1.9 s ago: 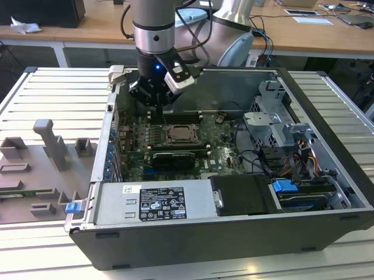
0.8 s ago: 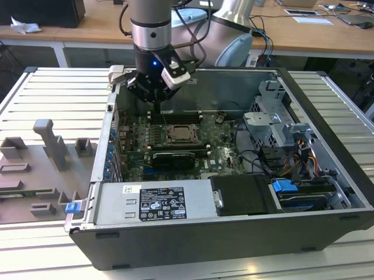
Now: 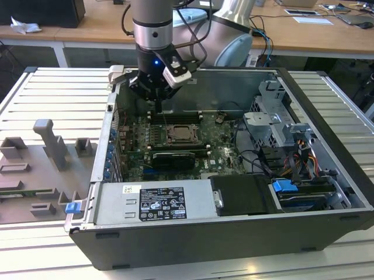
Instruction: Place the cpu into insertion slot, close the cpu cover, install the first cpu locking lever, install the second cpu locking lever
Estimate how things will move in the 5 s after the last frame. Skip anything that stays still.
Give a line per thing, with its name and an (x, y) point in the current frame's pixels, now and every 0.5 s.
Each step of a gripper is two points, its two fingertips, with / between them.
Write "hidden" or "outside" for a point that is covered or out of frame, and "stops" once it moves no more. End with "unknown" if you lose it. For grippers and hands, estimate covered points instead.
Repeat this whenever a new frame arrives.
first metal CPU locking lever: (164, 117) (168, 118) (171, 118) (175, 119) (178, 119) stops
gripper: (158, 113)/(158, 113) (161, 113)/(160, 113) (163, 114)/(162, 114) (165, 114)/(165, 114) (167, 115)/(167, 115) (171, 115)/(171, 115) (174, 115)/(174, 115) (177, 116)/(177, 116) (178, 117)/(178, 118) (181, 118)/(180, 118) (183, 119)/(182, 119)

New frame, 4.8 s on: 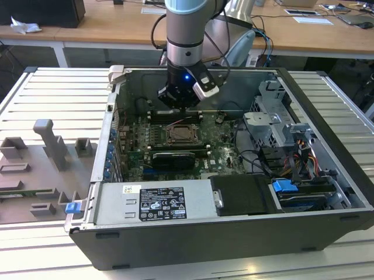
gripper: (182, 119)/(182, 119) (183, 120)/(183, 120) (185, 122)/(185, 122) (186, 123)/(186, 123) stops

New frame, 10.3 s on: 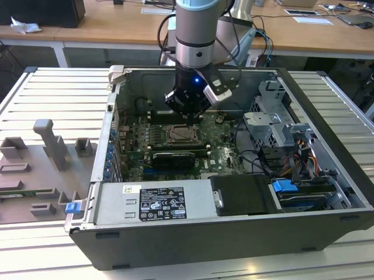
gripper: (190, 125)/(190, 125) (190, 127)/(190, 127) (191, 131)/(190, 131) (191, 134)/(190, 134) (191, 139)/(190, 139) (183, 140)/(182, 140) (177, 142)/(177, 142) (177, 145)/(176, 145) (173, 145)/(172, 145) (169, 146)/(169, 146) (169, 147)/(169, 147)

